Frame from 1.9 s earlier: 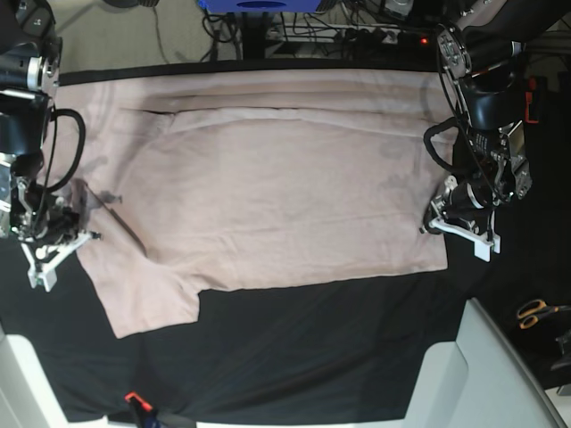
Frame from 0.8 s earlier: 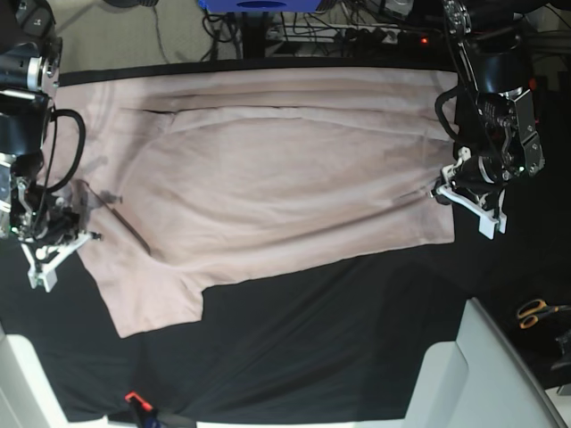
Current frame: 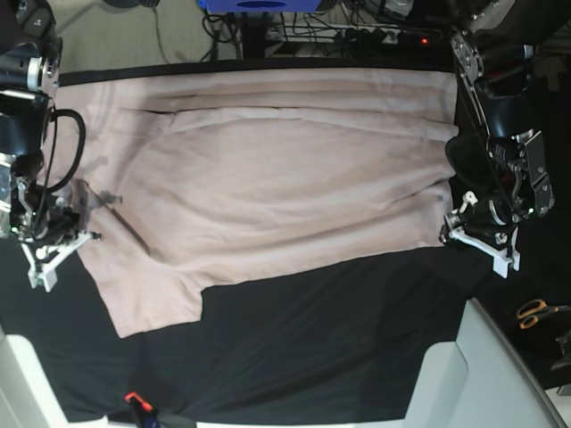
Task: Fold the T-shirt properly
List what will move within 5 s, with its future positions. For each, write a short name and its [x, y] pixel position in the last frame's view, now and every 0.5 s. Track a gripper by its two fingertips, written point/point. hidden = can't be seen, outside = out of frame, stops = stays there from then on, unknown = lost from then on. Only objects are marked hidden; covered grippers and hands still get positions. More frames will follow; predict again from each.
pale pink T-shirt: [242, 180] [242, 180] [242, 180] [242, 180] [242, 180] [242, 181] [245, 185] [245, 185] [240, 176] [235, 166] [232, 158]
robot's left gripper: [467, 233]/[446, 243] [465, 233]/[445, 243] [455, 234]/[436, 246] [445, 236]/[426, 247] [442, 236]/[426, 245] [422, 244]/[421, 244] [449, 278]/[449, 278] [456, 271]/[455, 271] [454, 247]/[454, 248] [474, 224]/[473, 224] [447, 184]/[446, 184]
robot's right gripper: [79, 247]/[78, 247] [79, 247]/[78, 247] [79, 247]/[78, 247] [79, 248]/[78, 247] [79, 248]/[78, 248] [80, 254]/[79, 254] [73, 291]/[72, 290] [70, 299]/[69, 298] [53, 289]/[52, 288] [67, 267]/[66, 267] [68, 229]/[68, 229]

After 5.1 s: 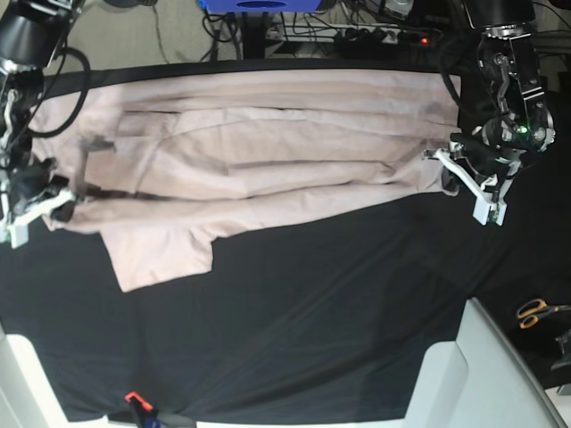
robot's left gripper: [449, 186]/[448, 186] [451, 169]/[451, 169] [444, 155]/[443, 155] [439, 154]/[438, 154] [439, 154]/[439, 154] [438, 147]/[437, 147] [439, 160]/[438, 160] [452, 198]/[451, 198] [470, 222]/[469, 222] [465, 207]/[464, 207] [450, 206]/[449, 206]
robot's right gripper: [66, 223]/[65, 222] [58, 200]/[57, 199] [61, 192]/[60, 191] [58, 233]/[29, 225] [109, 261]/[82, 257] [126, 265]/[100, 263] [124, 268]/[123, 268] [128, 328]/[128, 329] [135, 341]/[134, 341] [109, 314]/[108, 314] [91, 290]/[90, 290]

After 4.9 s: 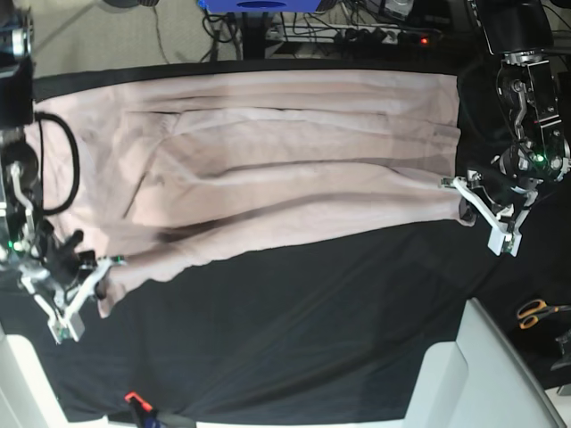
pale pink T-shirt: [230, 164] [231, 152] [232, 145] [234, 141] [235, 139] [236, 139] [236, 138] [236, 138] [236, 138] [236, 139] [240, 141]
robot's left gripper: [463, 214]/[463, 214] [425, 179]/[424, 179] [427, 158]/[426, 158] [425, 152]/[425, 152] [425, 152]/[424, 152] [431, 149]/[430, 149] [431, 149]/[430, 149] [431, 150]/[431, 150] [427, 154]/[427, 154] [437, 179]/[436, 178] [441, 207]/[440, 207]
robot's right gripper: [101, 300]/[100, 300] [71, 241]/[70, 241] [76, 191]/[76, 191] [62, 160]/[61, 160] [83, 148]/[82, 148] [83, 132]/[82, 132] [84, 120]/[83, 120] [90, 137]/[89, 137] [102, 163]/[97, 163] [110, 188]/[80, 186] [111, 188]/[81, 186]

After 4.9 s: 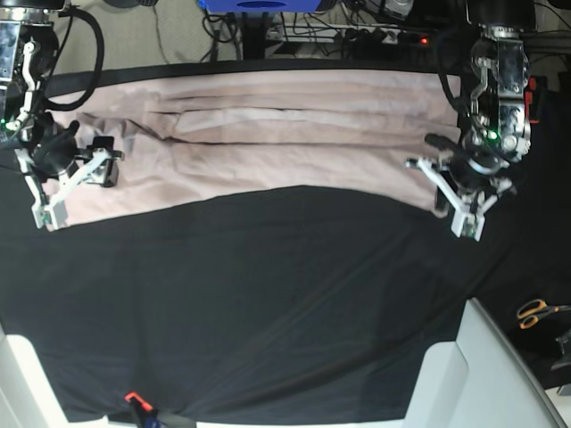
robot's left gripper: [441, 207]/[440, 207] [444, 180]/[443, 179] [431, 164]/[430, 164] [443, 161]/[432, 154] [451, 160]/[450, 160] [470, 112]/[470, 112] [508, 122]/[501, 122] [490, 134]/[464, 142] [451, 148]/[424, 152] [444, 144]/[418, 148] [445, 142]/[419, 145]
robot's right gripper: [111, 188]/[81, 186] [111, 189]/[81, 187] [117, 186]/[87, 184] [116, 189]/[86, 187] [117, 198]/[86, 196] [116, 188]/[86, 185] [116, 186]/[85, 184] [115, 176]/[85, 174] [116, 175]/[86, 173] [116, 175]/[86, 173] [73, 136]/[56, 116]

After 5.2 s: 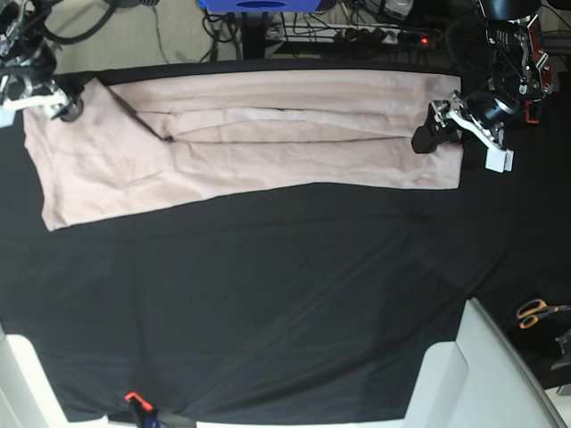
pale pink T-shirt: [238, 138] [238, 138] [238, 138] [238, 138] [238, 138] [238, 138] [235, 138] [213, 140] [186, 141] [179, 142] [178, 142]
robot's left gripper: [445, 142]/[419, 145] [445, 142]/[418, 145] [444, 142]/[418, 145] [444, 142]/[418, 145] [444, 142]/[418, 145] [444, 142]/[417, 144] [418, 136]/[416, 136] [316, 120]/[314, 119] [246, 141]/[244, 139] [236, 146]/[234, 144] [233, 151]/[225, 143]
robot's right gripper: [68, 122]/[52, 102] [75, 108]/[71, 101] [68, 124]/[68, 124] [95, 162]/[95, 162] [92, 172]/[82, 165] [50, 208]/[34, 199] [48, 187]/[32, 178] stops

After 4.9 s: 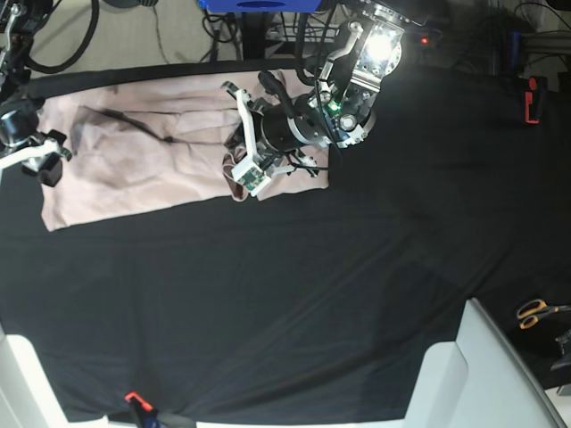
pale pink T-shirt: [178, 142] [178, 142] [178, 142] [178, 142] [178, 142] [182, 141] [186, 141] [172, 142] [152, 142] [164, 141] [176, 140]
robot's left gripper: [230, 147]/[228, 145] [199, 151]/[180, 126] [189, 189]/[172, 168] [408, 128]/[407, 128] [431, 88]/[431, 88] [431, 83]/[431, 83] [423, 79]/[423, 79] stops
robot's right gripper: [49, 188]/[33, 179] [49, 188]/[34, 179] [57, 189]/[41, 181] [50, 191]/[44, 185] [14, 161]/[7, 139] [48, 161]/[34, 141] [77, 169]/[65, 155] [84, 153]/[82, 151] [31, 170]/[29, 168] [80, 182]/[75, 180] [156, 167]/[150, 169]

